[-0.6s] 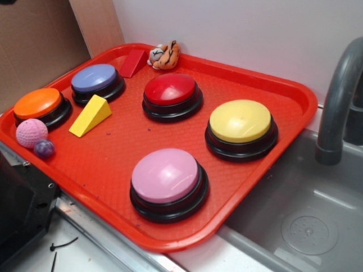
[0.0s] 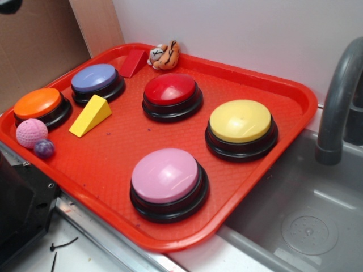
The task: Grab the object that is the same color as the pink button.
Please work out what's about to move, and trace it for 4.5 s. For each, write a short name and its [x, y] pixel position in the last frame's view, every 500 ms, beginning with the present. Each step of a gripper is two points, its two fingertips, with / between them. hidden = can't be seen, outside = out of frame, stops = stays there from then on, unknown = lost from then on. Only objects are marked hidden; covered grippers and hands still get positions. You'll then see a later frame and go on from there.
pink dimpled ball: [32, 134] [32, 134] [32, 134] [32, 134] [32, 134] [32, 134] [33, 135] [41, 107] [50, 50] [77, 44]
small purple marbled ball: [44, 148] [44, 148] [44, 148] [44, 148] [44, 148] [44, 149] [44, 149] [49, 151] stops
black robot gripper: [0, 14]/[2, 10] [0, 43]/[12, 39] [0, 73]/[22, 67] [2, 105]/[39, 100] [9, 125]/[46, 121] [16, 131]/[47, 129] [20, 136]/[44, 135] [24, 106]/[46, 105] [31, 46]/[50, 48] [58, 37]/[78, 42]

